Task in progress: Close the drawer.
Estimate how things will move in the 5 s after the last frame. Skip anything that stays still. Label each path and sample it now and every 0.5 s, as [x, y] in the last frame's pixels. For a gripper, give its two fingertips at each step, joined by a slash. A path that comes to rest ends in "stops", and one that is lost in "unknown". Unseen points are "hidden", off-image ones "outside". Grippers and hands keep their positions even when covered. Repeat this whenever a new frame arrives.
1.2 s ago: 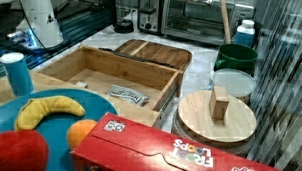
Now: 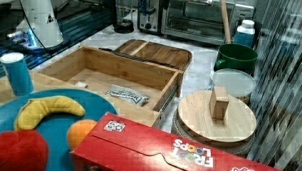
wooden drawer with black handle: [111, 86] [111, 86] [111, 86] [111, 86] [111, 86] [110, 87] [106, 90] [98, 97] [88, 107] [76, 120] [73, 123]
robot gripper: [144, 14]/[143, 11] [149, 23]/[147, 21] [153, 33]/[152, 31] [157, 42]/[156, 40] [151, 51]/[150, 49] [143, 59]/[142, 57] [138, 64]/[137, 62] [132, 71]/[130, 68] [123, 81]/[122, 78] [113, 94]/[110, 91] [112, 97]/[109, 94]

